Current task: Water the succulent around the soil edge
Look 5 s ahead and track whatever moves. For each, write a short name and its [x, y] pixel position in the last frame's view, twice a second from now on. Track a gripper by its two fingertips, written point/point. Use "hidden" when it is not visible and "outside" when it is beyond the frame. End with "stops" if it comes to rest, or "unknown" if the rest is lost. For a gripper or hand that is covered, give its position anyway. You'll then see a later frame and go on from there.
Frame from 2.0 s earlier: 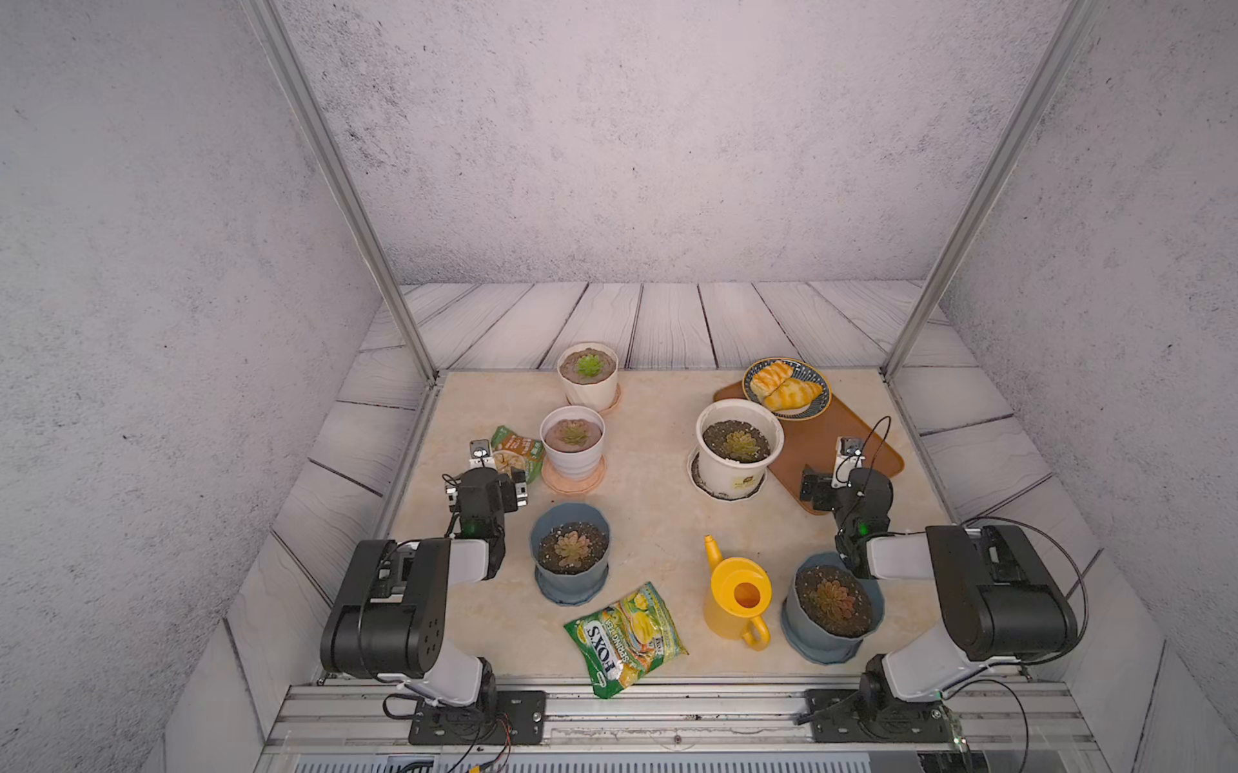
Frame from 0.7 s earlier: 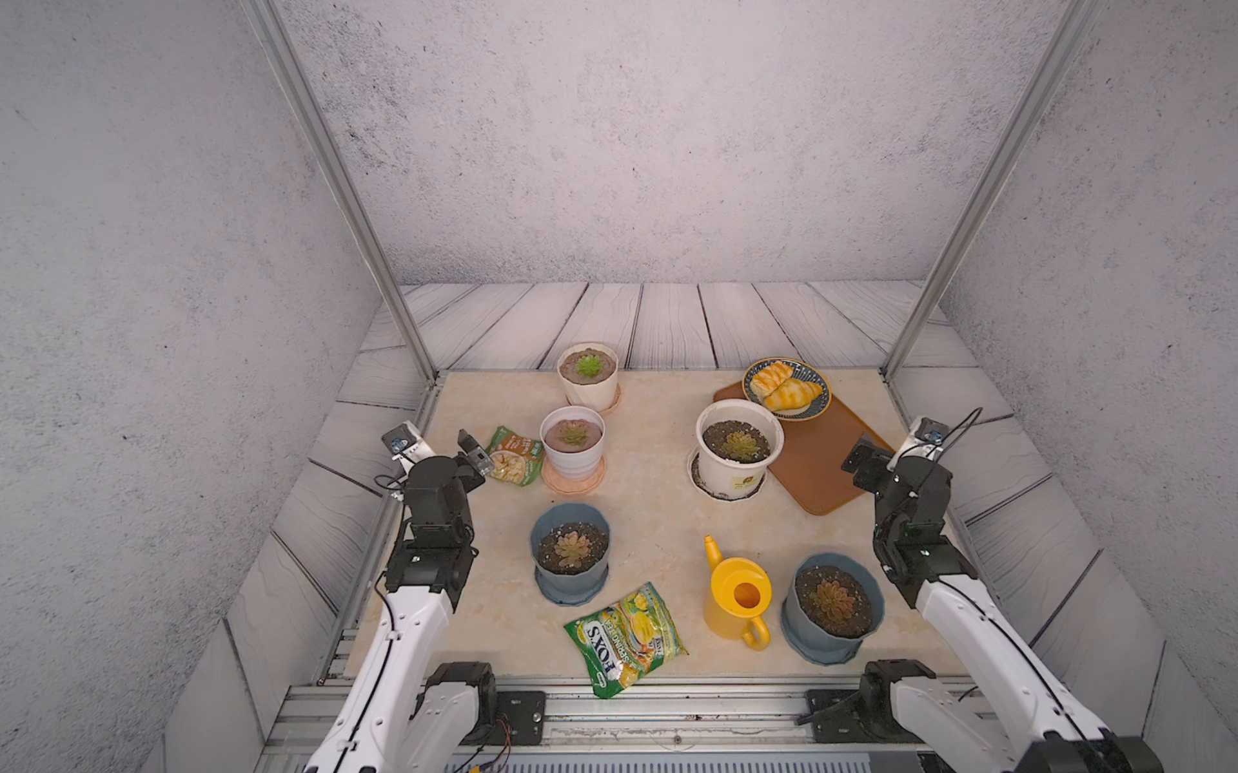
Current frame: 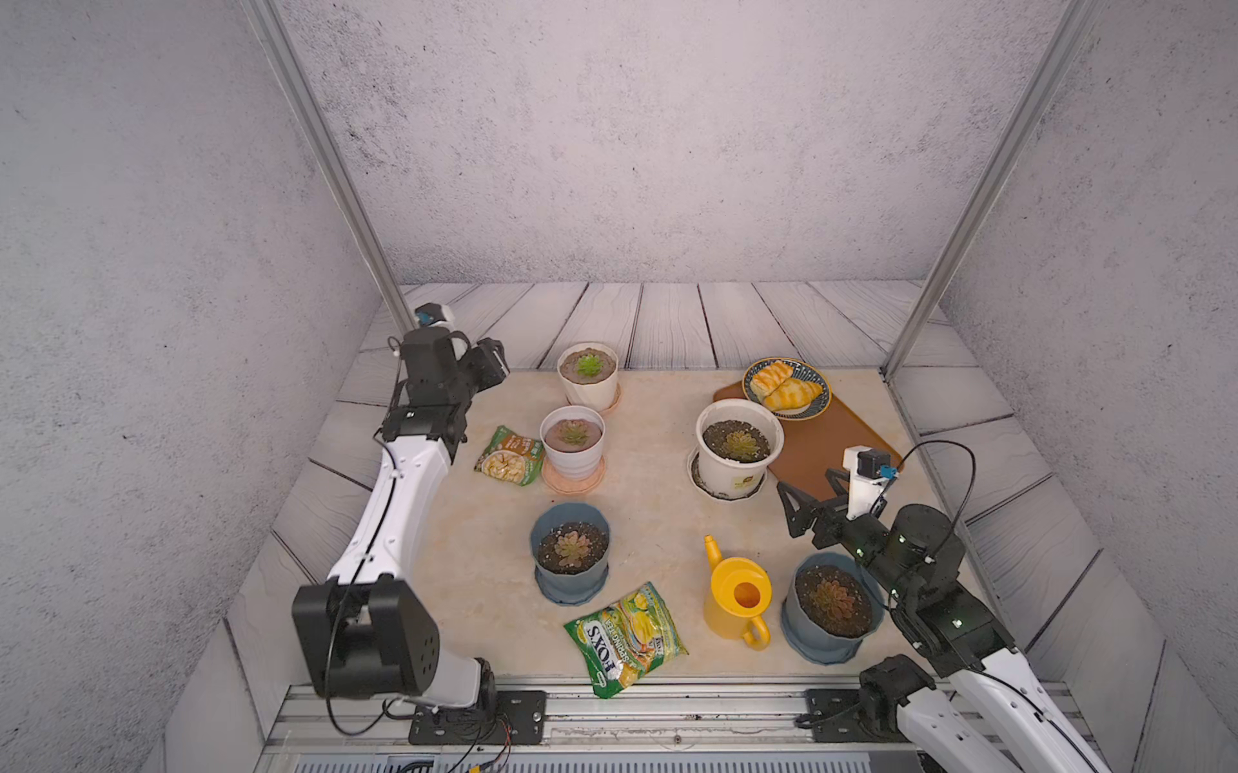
small white pot with bright green succulent: [588, 377] [588, 377] [588, 377] [588, 377] [586, 378] [602, 396] [636, 425] [652, 468] [648, 450] stops
robot's left gripper: [475, 357]/[503, 345] [576, 356]/[597, 363] [601, 364]/[620, 372] [603, 380]/[618, 388] [613, 384]/[615, 385] [624, 390]/[626, 391] [665, 424]/[667, 425] [679, 467]/[681, 468] [679, 458]/[681, 459] [668, 435]/[681, 444] [593, 514]/[624, 522]
robot's right gripper: [780, 484]/[827, 472] [779, 481]/[825, 470] [777, 481]/[822, 470] [775, 481]/[820, 471] [774, 481]/[818, 472] [776, 481]/[820, 472] [779, 480]/[825, 474] [782, 479]/[829, 475] [780, 483]/[827, 480] [788, 482]/[838, 487] [851, 516]/[891, 536]

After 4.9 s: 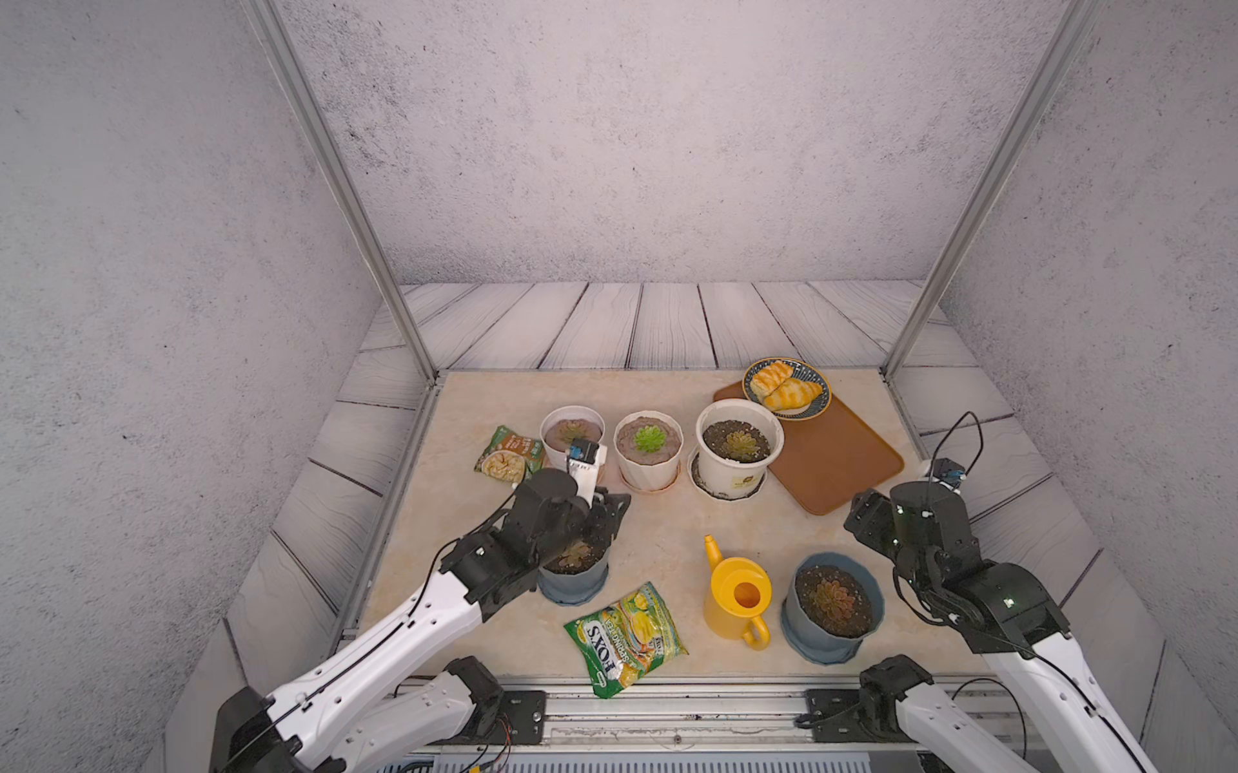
blue pot with reddish succulent: [832, 607] [832, 607] [832, 607] [825, 602] [824, 601] [826, 590] [807, 566] [753, 529] [720, 514] [705, 511] [702, 510]
robot's left gripper: [607, 493]/[630, 500] [579, 515]/[612, 524] [575, 516]/[609, 525] [575, 517]/[609, 526] [575, 517]/[609, 527] [576, 520]/[610, 530] [577, 521]/[610, 531] [577, 522]/[610, 532] [555, 518]/[590, 525] [542, 520]/[578, 524] [528, 533]/[563, 531]
robot's right gripper: [856, 498]/[897, 522] [815, 555]/[841, 566] [798, 570]/[823, 581] [792, 567]/[816, 575] [784, 557]/[800, 564] [785, 564]/[790, 565] [769, 546]/[772, 547] [716, 517]/[719, 517] [682, 506]/[685, 506] [657, 501]/[669, 500] [669, 500]/[718, 481]

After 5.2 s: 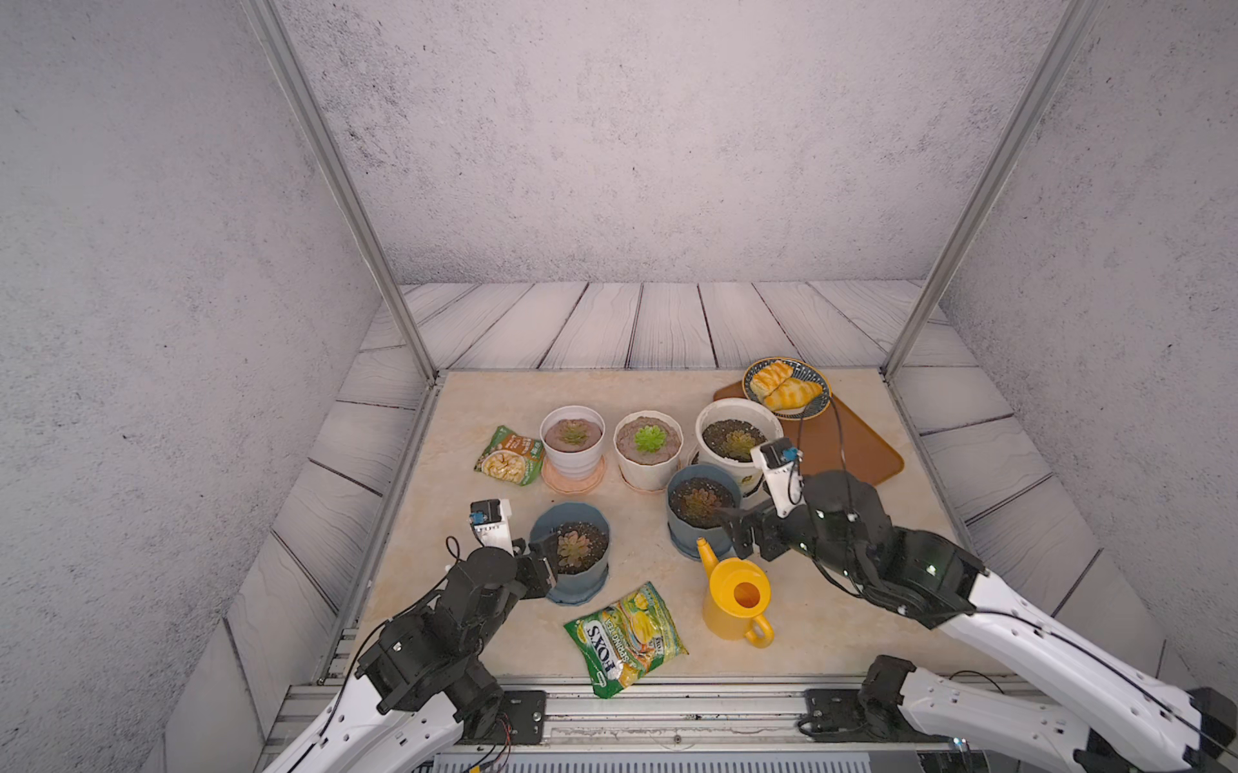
blue pot with pale succulent: [571, 553] [575, 547] [579, 542] [584, 536] [594, 529] [604, 522] stops
yellow watering can: [737, 595] [737, 595] [737, 595] [737, 595] [737, 595] [737, 595] [737, 595] [737, 595] [735, 595] [730, 594] [711, 579]
robot's left gripper: [524, 543]/[556, 539] [517, 539]/[540, 533] [523, 544]/[536, 540] [544, 519]/[547, 518] [567, 497]/[571, 497] [568, 490]/[586, 488] [572, 511]/[595, 513] stops
robot's right gripper: [716, 512]/[764, 487] [741, 544]/[786, 518] [747, 535]/[792, 511] [748, 533]/[794, 510] [749, 531]/[796, 509] [743, 538]/[791, 515] [755, 580]/[787, 562] [750, 619]/[773, 603] [745, 633]/[768, 615] [751, 625]/[760, 618] [741, 627]/[748, 620]

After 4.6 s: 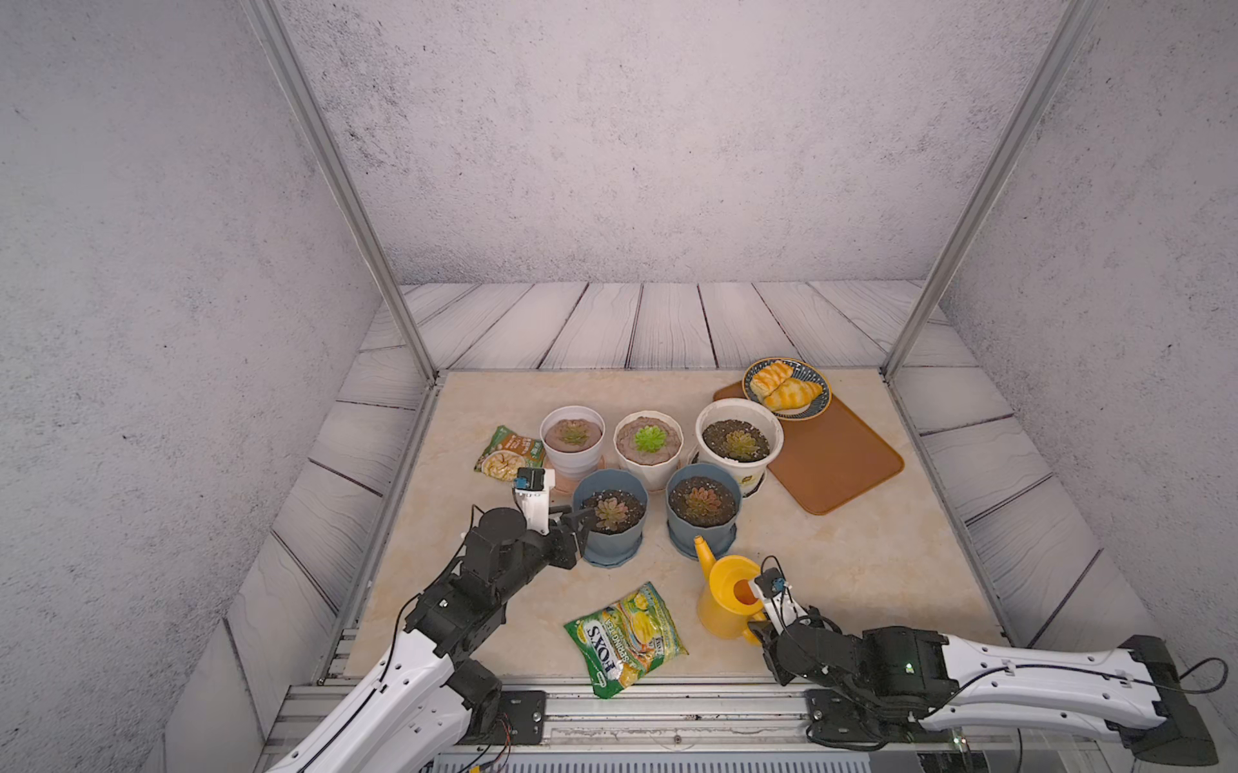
yellow watering can: [729, 593] [706, 575] [683, 556] [681, 545] [698, 532] [742, 505] [798, 484] [790, 487] [768, 490] [772, 495] [783, 506]
robot's left gripper: [571, 509]/[594, 513] [572, 510]/[597, 513] [603, 486]/[627, 488] [614, 481]/[641, 483] [625, 458]/[652, 458] [655, 409]/[684, 409] [633, 391]/[674, 395] [694, 406]/[727, 408] [696, 421]/[727, 422] [637, 414]/[687, 430] [566, 500]/[611, 541]
robot's right gripper: [752, 624]/[759, 619] [737, 624]/[743, 616] [712, 583]/[718, 572] [714, 566]/[720, 555] [715, 545]/[721, 533] [801, 506]/[809, 493] [847, 498]/[856, 487] [814, 497]/[823, 488] [786, 489]/[797, 480] [808, 499]/[817, 490] [806, 509]/[816, 500]

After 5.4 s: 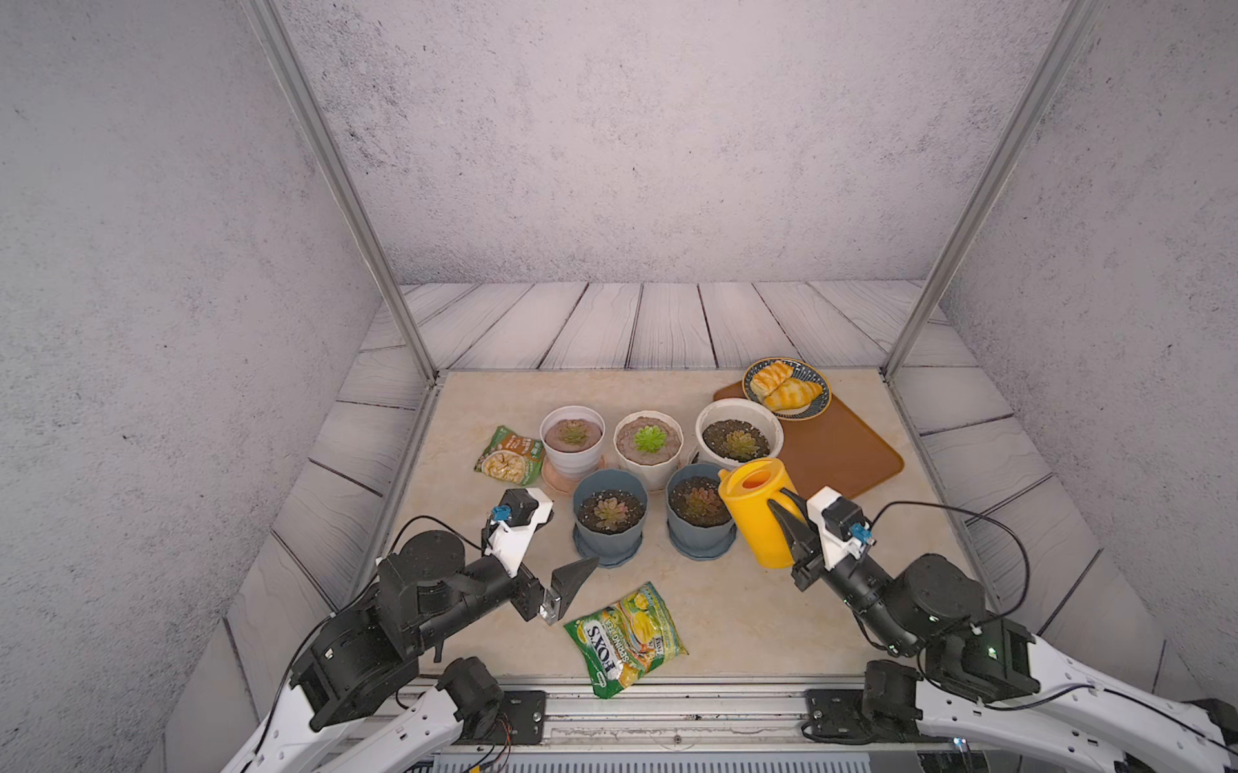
yellow watering can: [764, 512] [732, 509] [715, 497] [707, 477] [711, 472] [727, 478] [740, 486] [746, 494] [739, 501] [715, 500] [703, 484]
robot's left gripper: [555, 516]/[599, 560] [539, 527]/[585, 565] [523, 540]/[571, 570] stops
robot's right gripper: [770, 499]/[779, 492] [735, 484]/[743, 478] [707, 470]/[715, 465] [695, 449]/[703, 443] [700, 440]/[708, 435] [712, 447]/[721, 442] [726, 457]/[735, 451] [732, 465]/[741, 459] [726, 468]/[734, 462] [702, 468]/[710, 463] [689, 449]/[697, 445]

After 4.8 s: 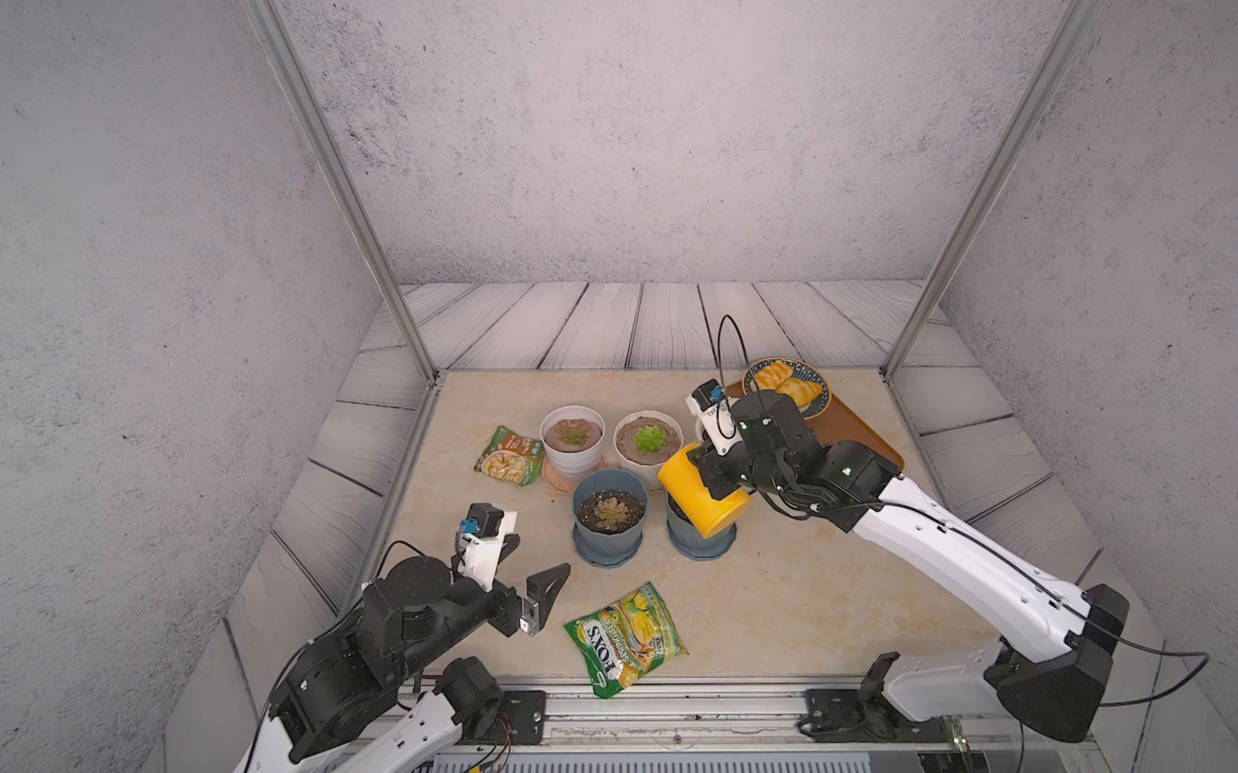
yellow watering can: [704, 487] [711, 486] [751, 518] [777, 523] [776, 479] [755, 448] [737, 421] [741, 408] [758, 406] [770, 415] [782, 427]
robot's left gripper: [520, 540]/[569, 569] [520, 540]/[569, 568] [531, 526]/[579, 551] [616, 478]/[660, 493] [613, 475]/[658, 500] [615, 493]/[659, 518] stops
robot's right gripper: [692, 454]/[700, 450] [698, 457]/[707, 452] [775, 504]/[782, 498] [803, 525]/[809, 518] [786, 446]/[796, 441] [747, 403]/[756, 400] [727, 394]/[735, 391] [732, 376]/[740, 373] [751, 374]/[760, 372] [762, 384]/[771, 382] [776, 394]/[786, 392]

